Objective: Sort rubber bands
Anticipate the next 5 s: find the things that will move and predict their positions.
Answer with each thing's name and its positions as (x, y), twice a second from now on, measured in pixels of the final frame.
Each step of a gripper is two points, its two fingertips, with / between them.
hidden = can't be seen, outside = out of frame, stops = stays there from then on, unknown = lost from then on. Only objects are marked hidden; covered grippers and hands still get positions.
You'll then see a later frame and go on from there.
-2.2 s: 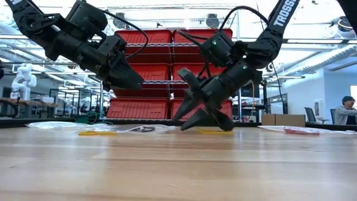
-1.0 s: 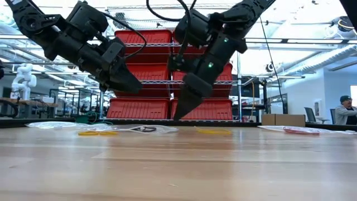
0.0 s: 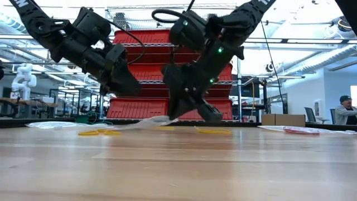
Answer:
clear zip bag with black rubber bands: (144, 124) (147, 126) (150, 128) (153, 129) (157, 130) (168, 131) (185, 132) (184, 132) (183, 132) (168, 128) (175, 88)
robot's left gripper: (137, 94)/(141, 88) (142, 85)/(143, 85) (139, 91)/(139, 91) (135, 89)/(135, 89) (135, 76)/(135, 76) (135, 77)/(135, 76) (134, 77)/(134, 77) (134, 78)/(135, 78) (135, 78)/(135, 78) (139, 70)/(139, 69) (140, 66)/(138, 56)
robot's right gripper: (170, 118)/(170, 118) (166, 92)/(166, 92) (181, 107)/(181, 105) (143, 91)/(145, 92) (142, 128)/(142, 129) (203, 129)/(203, 129) (231, 104)/(231, 104) (211, 103)/(218, 110) (202, 130)/(213, 137) (191, 119)/(191, 119) (184, 61)/(184, 61)

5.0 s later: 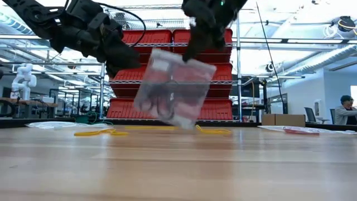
clear zip bag with black rubber bands: (175, 88) (173, 83) (170, 79) (166, 78) (169, 80) (167, 82) (166, 84) (165, 85) (164, 86) (163, 90) (162, 93)
robot's left gripper: (140, 66)/(138, 56) (146, 53)/(144, 44) (146, 49)/(144, 40) (151, 51)/(149, 42) (150, 47)/(150, 47) stops
robot's right gripper: (184, 61)/(184, 61) (183, 52)/(183, 52) (181, 50)/(181, 50) (179, 48)/(179, 48) (180, 49)/(180, 49) (181, 42)/(182, 44) (164, 30)/(167, 36) (159, 36)/(162, 42) (155, 44)/(157, 47) (158, 48)/(158, 49) (165, 57)/(165, 58)

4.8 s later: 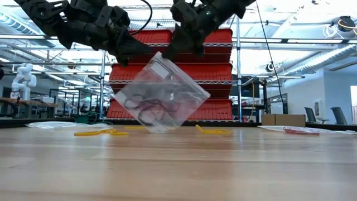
clear zip bag with black rubber bands: (162, 93) (162, 92) (162, 89) (162, 89) (157, 88) (153, 80) (154, 79) (155, 81) (153, 82) (151, 79) (150, 75)
robot's left gripper: (151, 50)/(151, 50) (150, 54)/(149, 51) (157, 56)/(156, 47) (157, 58)/(156, 55) (157, 54)/(157, 54) (154, 42)/(154, 41) (153, 44)/(153, 44) (152, 48)/(152, 47) (153, 48)/(153, 48) (153, 46)/(153, 46) (150, 37)/(150, 37)
robot's right gripper: (163, 56)/(164, 56) (164, 52)/(164, 52) (162, 49)/(163, 49) (163, 49)/(163, 49) (165, 53)/(166, 53) (175, 63)/(175, 63) (177, 51)/(178, 52) (167, 39)/(170, 42) (163, 51)/(166, 52) (170, 59)/(170, 59) (180, 67)/(180, 67)

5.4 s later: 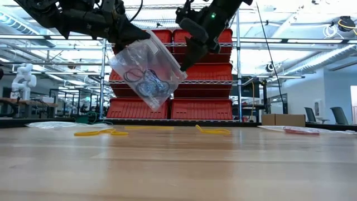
clear zip bag with black rubber bands: (148, 71) (150, 75) (151, 79) (166, 86) (213, 111) (239, 124) (235, 125) stops
empty clear zip bag: (67, 125) (67, 125) (67, 125) (67, 125) (67, 125) (67, 125) (67, 125) (67, 125) (81, 125) (123, 106) (139, 118)
robot's left gripper: (149, 36)/(149, 36) (147, 44)/(147, 44) (150, 49)/(150, 49) (150, 48)/(151, 47) (145, 64)/(146, 59) (117, 95)/(119, 94) (93, 108)/(93, 108) (80, 123)/(83, 124) (84, 126)/(84, 126) (121, 86)/(121, 86) (147, 53)/(147, 53)
robot's right gripper: (183, 70)/(183, 70) (179, 55)/(183, 57) (164, 58)/(167, 59) (185, 78)/(185, 78) (225, 104)/(225, 104) (251, 122)/(251, 122) (238, 91)/(240, 91) (229, 83)/(233, 83) (224, 81)/(227, 80) (221, 65)/(222, 67) (189, 45)/(189, 45)

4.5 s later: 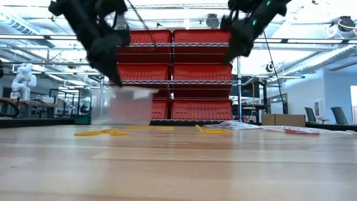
empty clear zip bag: (123, 106) (139, 118) (153, 127) (153, 127) (158, 127) (170, 97) (172, 86) (172, 80) (172, 74) stops
robot's left gripper: (121, 86)/(121, 86) (147, 53)/(147, 53) (135, 61)/(135, 61) (129, 54)/(129, 54) (128, 56)/(128, 56) (131, 50)/(132, 50) (147, 43)/(149, 38) (152, 46)/(153, 42) (153, 45)/(153, 45) stops
robot's right gripper: (221, 65)/(222, 67) (189, 45)/(189, 45) (173, 97)/(173, 92) (157, 126)/(157, 120) (159, 127)/(159, 126) (172, 75)/(172, 75) (182, 48)/(182, 48) (182, 48)/(182, 48) (179, 45)/(179, 45) (170, 32)/(171, 34) (157, 35)/(159, 39)

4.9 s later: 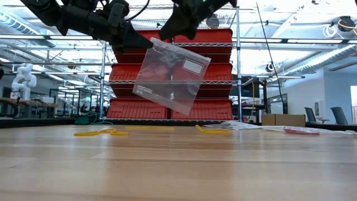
empty clear zip bag: (171, 75) (172, 74) (175, 78) (177, 81) (180, 84) (179, 83) (168, 80) (164, 77) (162, 74) stops
robot's left gripper: (152, 46)/(152, 46) (153, 45)/(153, 45) (153, 45)/(153, 45) (151, 43)/(151, 43) (158, 53)/(160, 48) (161, 54)/(161, 54) (159, 48)/(159, 48) (156, 40)/(156, 40) (152, 39)/(152, 39) stops
robot's right gripper: (159, 33)/(161, 37) (156, 39)/(157, 42) (158, 45)/(159, 45) (167, 54)/(168, 54) (165, 52)/(166, 52) (165, 51)/(165, 51) (168, 54)/(168, 54) (176, 60)/(176, 60) (188, 69)/(188, 70) (197, 74)/(197, 74) (201, 62)/(201, 63)

